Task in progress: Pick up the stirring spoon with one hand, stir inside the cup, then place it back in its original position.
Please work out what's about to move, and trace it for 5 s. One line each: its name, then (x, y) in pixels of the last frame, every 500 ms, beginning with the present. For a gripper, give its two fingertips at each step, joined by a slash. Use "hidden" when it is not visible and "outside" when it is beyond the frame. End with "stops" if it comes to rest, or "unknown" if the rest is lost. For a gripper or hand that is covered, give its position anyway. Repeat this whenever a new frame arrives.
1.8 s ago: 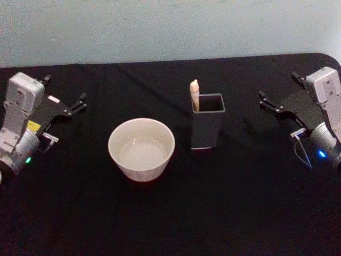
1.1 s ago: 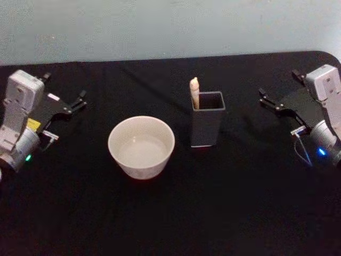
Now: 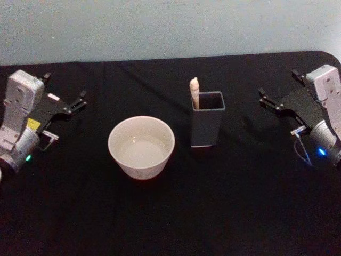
spoon with cream handle: (197, 109) (197, 109) (197, 109) (197, 109) (197, 109) (197, 109) (197, 109) (197, 109) (197, 108) (199, 100) (205, 80)
robot's right gripper: (262, 90)/(294, 72) (258, 87)/(289, 70) (236, 89)/(264, 71) (207, 103)/(231, 82) (188, 100)/(212, 80) (180, 97)/(204, 77) (180, 96)/(204, 77) (184, 92)/(200, 79) (190, 88)/(196, 84) (192, 85)/(197, 81) (203, 56)/(208, 52)

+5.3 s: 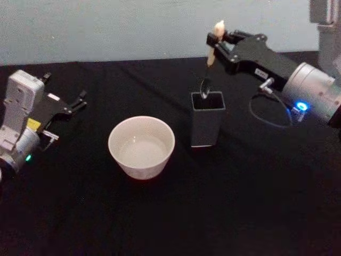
spoon with cream handle: (212, 59) (189, 67) (167, 81) (151, 114) (146, 131) (148, 131) (156, 129) (158, 135) (147, 138) (146, 131) (151, 125)
robot's right gripper: (212, 34)/(218, 30) (202, 26)/(209, 21) (164, 57)/(170, 51) (148, 95)/(153, 88) (141, 111)/(146, 105) (142, 111)/(147, 105) (153, 109)/(158, 103) (154, 121)/(159, 115) (141, 124)/(146, 117) (138, 113)/(143, 107) (150, 106)/(155, 101)

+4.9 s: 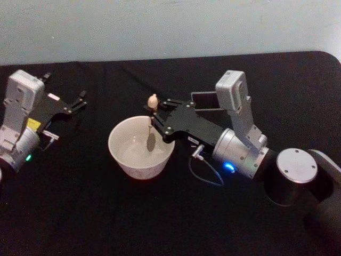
spoon with cream handle: (151, 123) (149, 132) (145, 137) (140, 124) (148, 120) (158, 120) (153, 133) (142, 137) (141, 126) (150, 121) (152, 103)
robot's right gripper: (147, 106)/(152, 100) (156, 110)/(162, 105) (138, 118)/(143, 112) (135, 102)/(141, 97) (145, 99)/(150, 94) (155, 102)/(161, 97) (151, 115)/(156, 109) (137, 120)/(142, 114) (134, 109)/(139, 103) (145, 103)/(151, 98) (149, 88)/(155, 83)

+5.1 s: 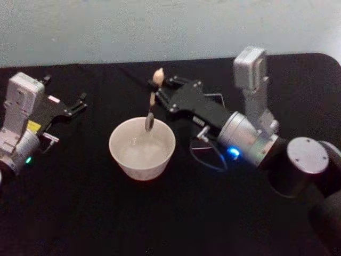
spoon with cream handle: (153, 100) (174, 89) (196, 78) (212, 72) (210, 85) (207, 98) (204, 108) (198, 108) stops
robot's right gripper: (152, 79)/(157, 74) (181, 36)/(188, 32) (210, 36)/(217, 31) (213, 49)/(221, 44) (207, 70)/(214, 66) (203, 87)/(209, 83) (202, 86)/(210, 82) (194, 89)/(216, 77) (190, 92)/(221, 75) (219, 42)/(254, 30) (230, 73)/(263, 63)

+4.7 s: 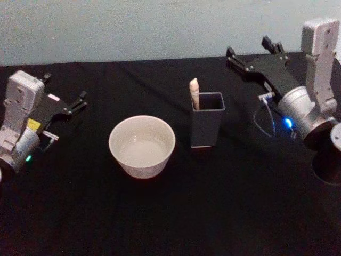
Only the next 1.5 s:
robot's right gripper: (231, 50)/(265, 40) (228, 84)/(259, 73) stops

